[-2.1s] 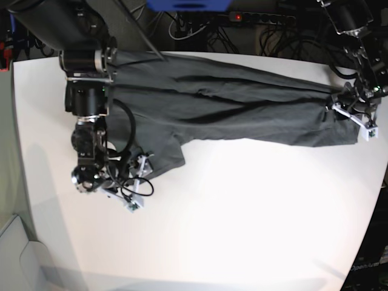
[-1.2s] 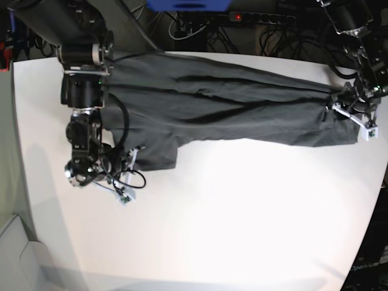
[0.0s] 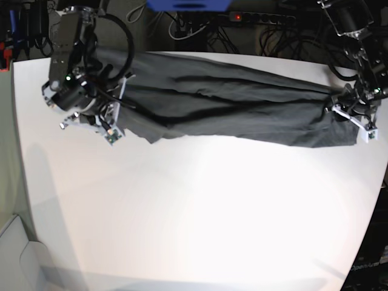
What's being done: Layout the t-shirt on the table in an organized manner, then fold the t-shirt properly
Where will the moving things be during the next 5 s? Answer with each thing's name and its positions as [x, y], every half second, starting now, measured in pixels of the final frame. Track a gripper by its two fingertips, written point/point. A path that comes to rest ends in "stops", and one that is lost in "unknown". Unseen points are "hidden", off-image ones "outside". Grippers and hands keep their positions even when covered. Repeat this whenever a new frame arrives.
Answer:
dark grey t-shirt: [206, 101] [208, 100] [209, 99] [209, 99] [209, 99] [210, 100] [210, 101] [205, 102] [195, 105] [191, 106] [191, 107]
robot's left gripper: [351, 115]/[336, 119] [353, 117]/[339, 120] [357, 118]/[342, 121] [368, 120]/[340, 124] [361, 121]/[332, 125] [362, 125]/[334, 128] [340, 130]/[337, 130] [338, 125]/[335, 124] [309, 145]/[306, 143] [257, 136]/[254, 134] [221, 125]/[218, 123]
robot's right gripper: [115, 110]/[114, 111] [109, 79]/[108, 80] [99, 79]/[98, 80] [107, 75]/[91, 85] [107, 79]/[91, 89] [107, 82]/[91, 92] [107, 80]/[91, 90] [112, 82]/[108, 85] [116, 93]/[113, 94] stops

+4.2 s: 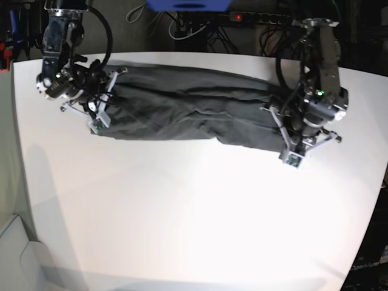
dark grey t-shirt: [191, 106] [191, 107] [191, 107] [192, 108] [192, 108] [190, 108] [184, 106] [178, 105] stops
robot's left gripper: [288, 138]/[285, 137] [240, 136]/[237, 133] [219, 116]/[217, 114] [214, 116]/[211, 114] [214, 122]/[211, 120] [197, 129]/[185, 120] [288, 139]/[274, 135] [293, 123]/[280, 119] [290, 122]/[278, 119] stops
robot's right gripper: [117, 94]/[114, 95] [116, 95]/[113, 96] [116, 95]/[113, 97] [116, 95]/[113, 96] [116, 95]/[113, 96] [118, 95]/[115, 96] [114, 98]/[109, 101] [98, 98]/[80, 108] [88, 107]/[69, 116] [88, 98]/[70, 105] [96, 98]/[79, 104]

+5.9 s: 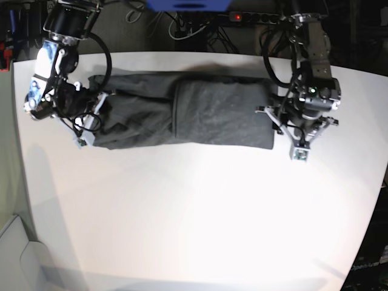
dark grey t-shirt: [183, 110] [184, 112] [201, 113] [222, 116] [227, 116] [232, 115] [235, 114] [237, 113] stops
robot's left gripper: [294, 132]/[280, 129] [291, 111]/[291, 111] [289, 112]/[289, 112] [288, 111]/[288, 111] [289, 111]/[289, 111] [288, 111]/[288, 111] [288, 111]/[288, 111] [291, 105]/[291, 105] [328, 101]/[328, 101] [326, 101]/[326, 101] [330, 111]/[299, 107]
robot's right gripper: [105, 107]/[103, 108] [99, 115]/[96, 116] [137, 143]/[134, 144] [210, 127]/[207, 129] [242, 124]/[240, 127] [261, 120]/[260, 122] [276, 111]/[269, 124] [268, 131]/[257, 148] [262, 121]/[258, 127] [259, 113]/[256, 118] [194, 142]/[182, 158]

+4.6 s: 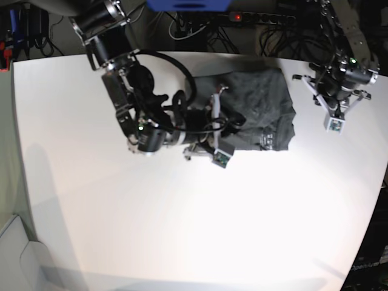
dark grey t-shirt: [239, 112] [239, 112] [239, 112] [239, 112] [225, 117] [211, 123] [186, 129] [176, 133] [177, 136] [178, 138] [179, 141]
robot's left gripper: [321, 103]/[317, 102] [330, 116]/[295, 112] [309, 120]/[279, 122] [279, 116]/[251, 119] [267, 120]/[253, 121] [231, 141]/[226, 139] [192, 156]/[190, 150] [175, 153]/[173, 148] [166, 149]/[165, 144] [167, 184]/[169, 154] [217, 221]/[206, 199]
robot's right gripper: [244, 119]/[240, 124] [184, 140]/[172, 155] [176, 137]/[165, 152] [173, 138]/[162, 152] [165, 143]/[153, 157] [107, 158]/[93, 168] [70, 154]/[56, 161] [62, 143]/[48, 149] [61, 140]/[47, 147] [63, 140]/[49, 147] [80, 152]/[64, 159]

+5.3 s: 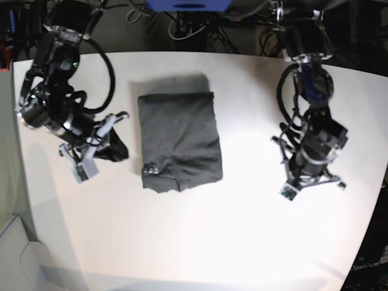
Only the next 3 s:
robot's left gripper: [300, 176]/[300, 176] [342, 108]/[341, 108] [346, 105]/[345, 105] [349, 108]/[349, 108] [351, 75]/[351, 75] [268, 10]/[268, 10] [260, 1]/[259, 1]
robot's right gripper: [132, 156]/[129, 157] [193, 135]/[191, 136] [200, 105]/[198, 106] [195, 112]/[194, 113] [139, 54]/[138, 55] [112, 10]/[111, 11] [116, 9]/[115, 8]

